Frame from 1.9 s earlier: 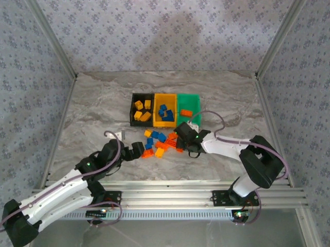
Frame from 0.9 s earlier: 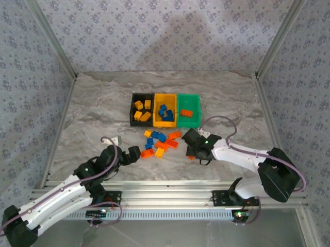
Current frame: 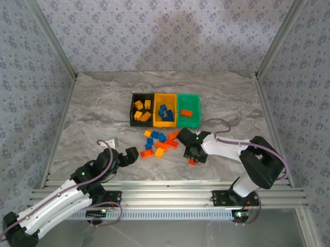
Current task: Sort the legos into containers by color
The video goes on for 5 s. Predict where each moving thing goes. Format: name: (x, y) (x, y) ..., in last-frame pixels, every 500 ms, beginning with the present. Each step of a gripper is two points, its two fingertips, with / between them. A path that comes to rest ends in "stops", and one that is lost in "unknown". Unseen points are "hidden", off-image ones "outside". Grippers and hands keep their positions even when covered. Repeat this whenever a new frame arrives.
orange lego brick: (193, 161) (192, 159) hidden (188, 108) (189, 107) (189, 107) (189, 107) (189, 107) (189, 107) hidden (187, 110)
orange lego brick: (147, 153) (147, 153) (147, 153) (147, 153) hidden hidden hidden hidden hidden hidden (191, 106)
robot's left gripper: (120, 154)/(135, 150) (120, 155)/(135, 150) (121, 153)/(137, 148) (123, 153)/(140, 149) (131, 149)/(148, 148) (137, 152)/(151, 154) (136, 152)/(149, 153) (135, 153)/(145, 154) (152, 127)/(163, 128) (180, 105)/(190, 106) (183, 98)/(199, 100)
robot's right gripper: (190, 155)/(200, 158) (190, 154)/(195, 155) (184, 107)/(188, 108) (181, 101)/(193, 103) (177, 122)/(190, 124) (180, 127)/(193, 128) (181, 126)/(194, 128) (184, 125)/(197, 127) (194, 128)/(207, 132) (201, 133)/(213, 138) (201, 133)/(214, 138)

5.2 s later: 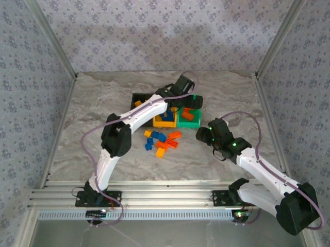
orange lego brick: (172, 143) (172, 143) (176, 146) (179, 149) hidden hidden hidden hidden (186, 109) stops
robot's left gripper: (182, 100)/(199, 102) (154, 123)/(172, 124) (130, 144)/(147, 142) (126, 145)/(143, 144) (124, 147)/(141, 145) (121, 148)/(138, 144) (122, 149)/(139, 145) (128, 151)/(145, 149) (138, 148)/(155, 149) (155, 149)/(167, 153) (157, 152)/(163, 154)
robot's right gripper: (200, 133)/(213, 138) (182, 140)/(194, 142) (170, 139)/(183, 140) (175, 142)/(186, 144) (187, 149)/(201, 150) (183, 155)/(195, 153) (186, 150)/(191, 149) (186, 112)/(191, 113) (182, 106)/(194, 108) (189, 114)/(202, 117) (193, 112)/(206, 117)

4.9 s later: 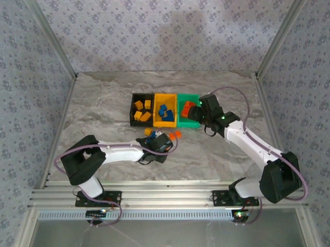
orange lego brick: (162, 146) (162, 146) (162, 146) (162, 146) (162, 146) (162, 146) hidden hidden (183, 119) (184, 107) hidden
robot's left gripper: (156, 152)/(164, 154) (156, 144)/(162, 146) (140, 109)/(146, 108) (137, 103)/(150, 101) (139, 117)/(156, 116) (119, 144)/(135, 140) (117, 145)/(133, 141) (117, 146)/(134, 142) (120, 148)/(137, 144) (121, 148)/(138, 144) (124, 149)/(142, 147)
robot's right gripper: (192, 113)/(206, 117) (194, 118)/(207, 122) (193, 127)/(206, 131) (192, 132)/(205, 136) (173, 138)/(186, 138) (156, 144)/(168, 141) (158, 149)/(166, 145) (166, 157)/(171, 155) (186, 117)/(192, 117) (184, 101)/(191, 102) (180, 101)/(191, 103)

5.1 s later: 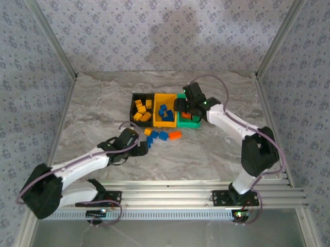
orange lego brick: (175, 135) (175, 135) (175, 135) (175, 135) (175, 135) (175, 135) (175, 135) (177, 138) (186, 146) (186, 146) hidden
blue lego brick: (147, 146) hidden hidden hidden hidden hidden (169, 114) stops
robot's left gripper: (127, 148)/(144, 147) (139, 143)/(153, 145) (140, 144)/(148, 145) (147, 143)/(153, 144) (160, 113)/(166, 113) (161, 107)/(175, 108) (146, 128)/(164, 129) (132, 138)/(149, 137) (129, 142)/(147, 141) (128, 144)/(145, 142) (126, 145)/(144, 143)
robot's right gripper: (178, 105)/(190, 107) (185, 121)/(197, 122) (186, 121)/(198, 123) (187, 122)/(199, 125) (188, 131)/(200, 134) (185, 135)/(198, 137) (175, 133)/(188, 134) (177, 134)/(188, 136) (184, 140)/(198, 142) (182, 142)/(194, 143) (181, 127)/(192, 128)

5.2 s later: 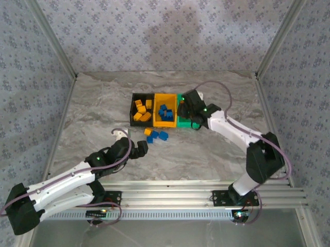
blue lego brick: (163, 136) (163, 136) (163, 136) hidden hidden hidden hidden hidden (161, 105) stops
robot's left gripper: (126, 146)/(144, 143) (127, 148)/(144, 145) (135, 140)/(153, 140) (157, 133)/(170, 137) (160, 132)/(168, 135) (161, 132)/(168, 135) (165, 102)/(172, 103) (161, 103)/(175, 104) (143, 125)/(160, 125) (140, 141)/(154, 141) (146, 138)/(155, 139)
robot's right gripper: (182, 110)/(193, 113) (182, 103)/(194, 106) (186, 105)/(198, 109) (194, 122)/(206, 126) (197, 121)/(209, 126) (198, 120)/(211, 126) (199, 122)/(211, 128) (199, 122)/(211, 128) (197, 125)/(209, 130) stops

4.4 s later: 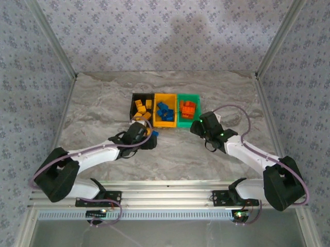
robot's left gripper: (138, 139)/(153, 139) (145, 138)/(156, 140) (148, 140)/(153, 140) (158, 119)/(163, 119) (163, 104)/(169, 104) (156, 102)/(171, 102) (126, 132)/(143, 130) (119, 139)/(136, 136) (119, 140)/(136, 136) stops
robot's right gripper: (195, 126)/(207, 132) (195, 126)/(208, 131) (196, 126)/(208, 131) (197, 126)/(209, 132) (195, 129)/(208, 134) (179, 135)/(192, 138) (155, 137)/(168, 138) (151, 132)/(163, 131) (162, 136)/(171, 136) (163, 139)/(174, 139) (166, 135)/(171, 135)

